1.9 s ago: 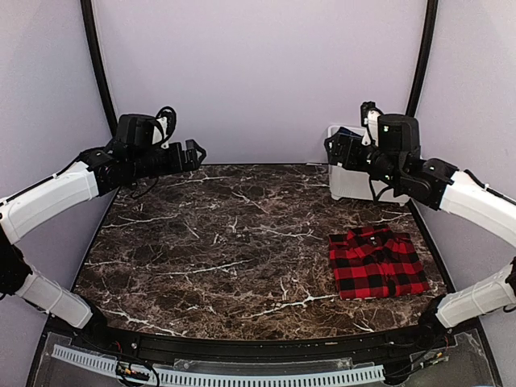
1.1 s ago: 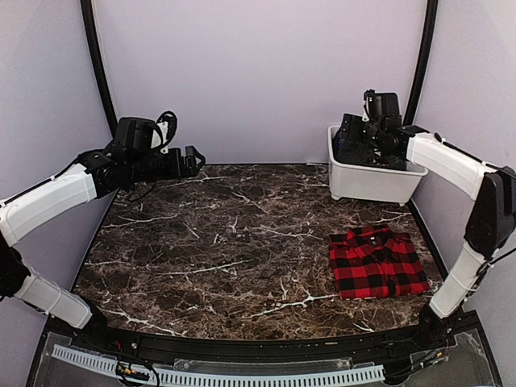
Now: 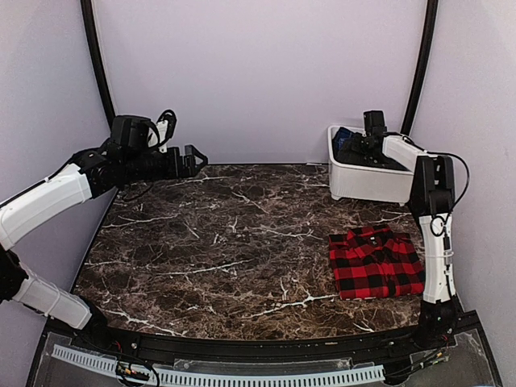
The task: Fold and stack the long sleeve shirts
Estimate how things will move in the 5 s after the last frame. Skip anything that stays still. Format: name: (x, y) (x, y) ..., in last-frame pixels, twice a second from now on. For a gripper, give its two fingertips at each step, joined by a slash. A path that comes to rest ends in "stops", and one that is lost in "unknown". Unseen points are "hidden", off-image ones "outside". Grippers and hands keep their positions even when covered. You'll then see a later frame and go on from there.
dark pinstriped shirt: (369, 158) (368, 153) (372, 114) (311, 101) (274, 217) (265, 245) (264, 246) (263, 245) (262, 228) (252, 225) (244, 226)
robot's left gripper: (179, 165)/(207, 161) (180, 163)/(207, 158) (185, 164)/(211, 158) (182, 160)/(209, 153) (173, 160)/(201, 152) (191, 200)/(215, 194) (212, 246)/(234, 241) (231, 246)/(232, 245) (235, 167)/(235, 167) (189, 181)/(193, 177) (160, 194)/(174, 179)
robot's right gripper: (357, 146)/(360, 147) (358, 131)/(358, 131) (349, 55)/(349, 55) outside (252, 167)/(252, 167) (261, 190)/(278, 180) (278, 217)/(294, 210) (284, 223)/(286, 223) (288, 196)/(288, 196) (214, 250)/(219, 245) (243, 212)/(257, 205)

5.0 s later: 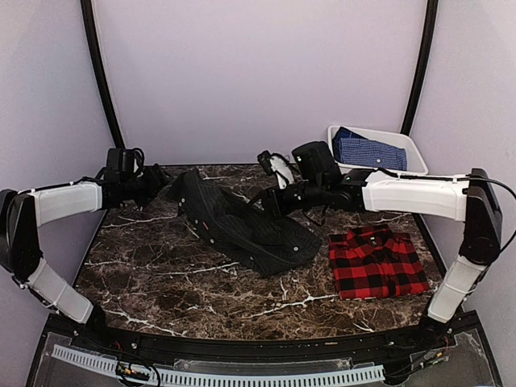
dark pinstriped shirt: (244, 227) (244, 227) (244, 227) (247, 224) (260, 230) (263, 232) (263, 232) (263, 232) (262, 231) (257, 218) (254, 188)
robot's left gripper: (158, 193)/(172, 177) (176, 203)/(194, 189) (193, 213)/(211, 205) (191, 212)/(192, 212) (194, 182)/(204, 177) (199, 209)/(215, 201) (212, 229)/(226, 223) (218, 230)/(227, 225) (220, 224)/(220, 223) (178, 161)/(178, 161) (125, 90)/(125, 90)
robot's right gripper: (247, 209)/(261, 203) (271, 222)/(280, 220) (269, 229)/(273, 228) (284, 213)/(284, 213) (300, 173)/(300, 173) (311, 186)/(311, 186) (311, 184)/(311, 184) (311, 183)/(311, 183) (314, 180)/(314, 180) (331, 151)/(331, 151) (349, 101)/(349, 101)

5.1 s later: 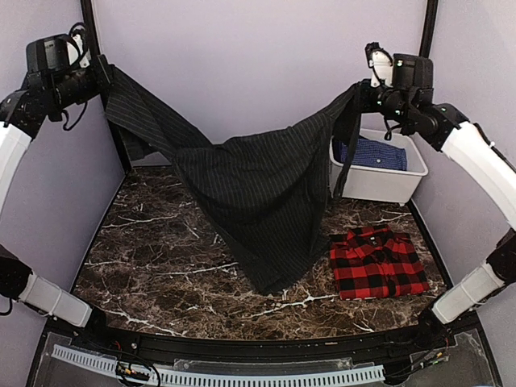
dark pinstriped shirt: (253, 181) (253, 130) (253, 158) (254, 206) (254, 250) (254, 250) (254, 250) (251, 256) (248, 262) (246, 266) (246, 266)
robot's left gripper: (113, 72)/(114, 71) (40, 13)/(41, 12) (110, 137)/(110, 137) (124, 176)/(124, 175) (126, 180)/(138, 171) (188, 204)/(200, 200) (205, 244)/(216, 242) (186, 269)/(197, 268) (192, 218)/(204, 215) (198, 188)/(212, 185) (213, 194)/(225, 191)
robot's right gripper: (356, 86)/(356, 86) (419, 3)/(419, 3) (333, 137)/(333, 137) (332, 181)/(332, 181) (331, 187)/(341, 186) (301, 202)/(315, 199) (292, 240)/(304, 237) (287, 285)/(297, 280) (281, 198)/(296, 196) (285, 191)/(299, 190) (279, 191)/(291, 191)

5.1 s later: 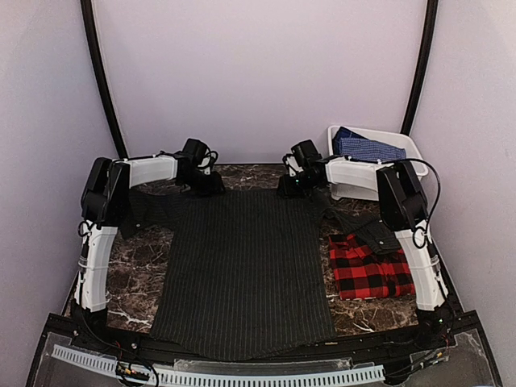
dark pinstriped shirt: (246, 266) (246, 266) (246, 267) (246, 268) (245, 270) (245, 270) (245, 270) (246, 277) (248, 284) stops
robot's left gripper: (214, 194)/(225, 192) (222, 192)/(224, 191) (215, 195)/(228, 192) (215, 198)/(226, 195) (229, 186)/(244, 184) (229, 199)/(237, 199) (224, 195)/(224, 195) (210, 223)/(210, 223) (207, 243)/(211, 242) (205, 210)/(215, 207) (197, 224)/(211, 220)
robot's right gripper: (279, 192)/(289, 192) (284, 192)/(284, 192) (281, 191)/(281, 191) (274, 234)/(274, 234) (272, 233)/(272, 233) (272, 233)/(272, 233) (276, 227)/(276, 227) (279, 238)/(279, 238) (269, 225)/(279, 221) (249, 213)/(263, 211) (249, 220)/(262, 221)

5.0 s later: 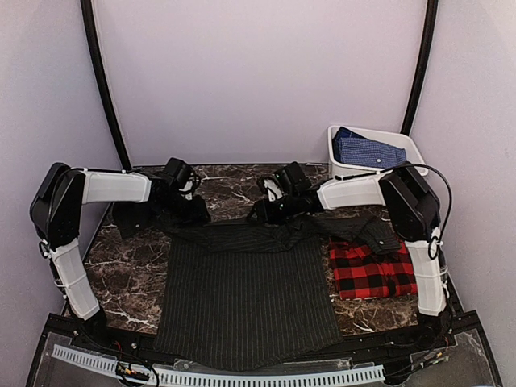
dark pinstriped shirt: (248, 284) (248, 284) (248, 273) (248, 265) stops
robot's left gripper: (197, 224)/(211, 220) (205, 229)/(210, 227) (215, 195)/(216, 195) (209, 172)/(223, 167) (201, 191)/(215, 186) (154, 197)/(168, 189) (119, 218)/(130, 209) (118, 238)/(130, 228) (120, 230)/(121, 229) (107, 183)/(107, 183) (173, 168)/(174, 168)
robot's right gripper: (248, 220)/(260, 220) (251, 223)/(252, 223) (253, 202)/(254, 202) (264, 162)/(274, 162) (272, 173)/(283, 173) (266, 206)/(278, 205) (264, 195)/(276, 194) (267, 198)/(279, 197) (268, 199)/(279, 198) (267, 197)/(278, 196) (265, 192)/(276, 190)

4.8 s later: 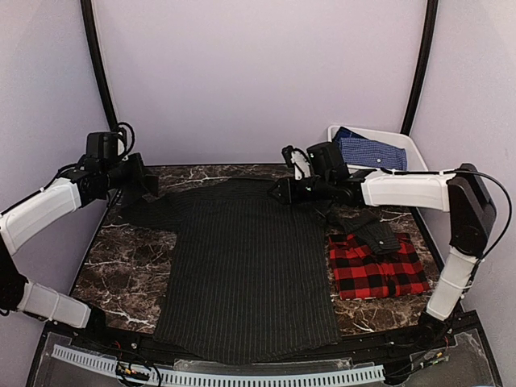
dark pinstriped shirt: (248, 264) (251, 265) (252, 267) (252, 267) (252, 267) (253, 267) (254, 265) (252, 259) (249, 254) stops
robot's left gripper: (140, 166)/(141, 166) (208, 185)/(208, 185) (229, 193)/(230, 193) (236, 192)/(236, 192) (230, 190)/(237, 185) (212, 213)/(221, 208) (206, 244)/(214, 241) (206, 229)/(213, 226) (188, 231)/(196, 227) (160, 268)/(168, 264) (148, 294)/(154, 291)
robot's right gripper: (267, 193)/(278, 192) (243, 196)/(257, 194) (223, 211)/(244, 206) (224, 203)/(241, 200) (240, 206)/(240, 206) (262, 204)/(262, 204) (264, 212)/(265, 212) (262, 202)/(262, 202) (262, 201)/(262, 201) (257, 181)/(257, 181) (253, 178)/(253, 178)

